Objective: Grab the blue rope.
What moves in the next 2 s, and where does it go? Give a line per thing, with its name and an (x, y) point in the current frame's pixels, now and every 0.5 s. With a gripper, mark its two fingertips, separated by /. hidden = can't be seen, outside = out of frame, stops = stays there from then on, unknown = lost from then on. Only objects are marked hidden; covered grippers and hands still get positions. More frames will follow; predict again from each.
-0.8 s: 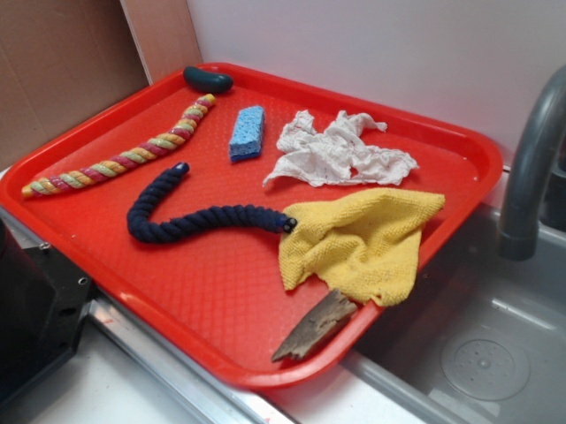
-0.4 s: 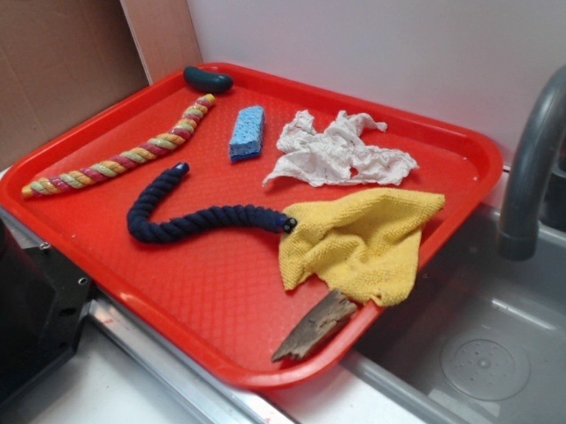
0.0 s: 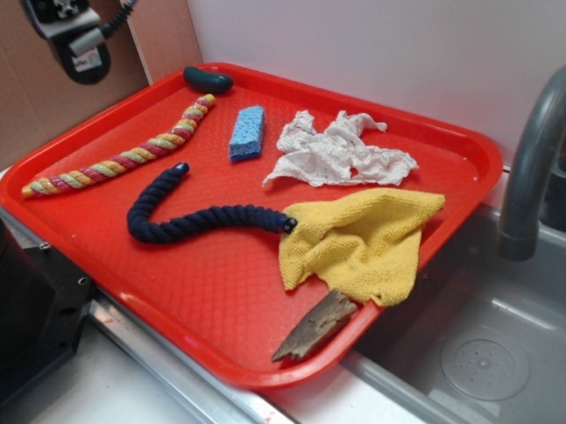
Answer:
robot's right gripper: (72, 42)/(101, 74) (72, 42)/(101, 74) (131, 106)/(149, 141) (215, 195)/(227, 241) (240, 215)/(243, 254)

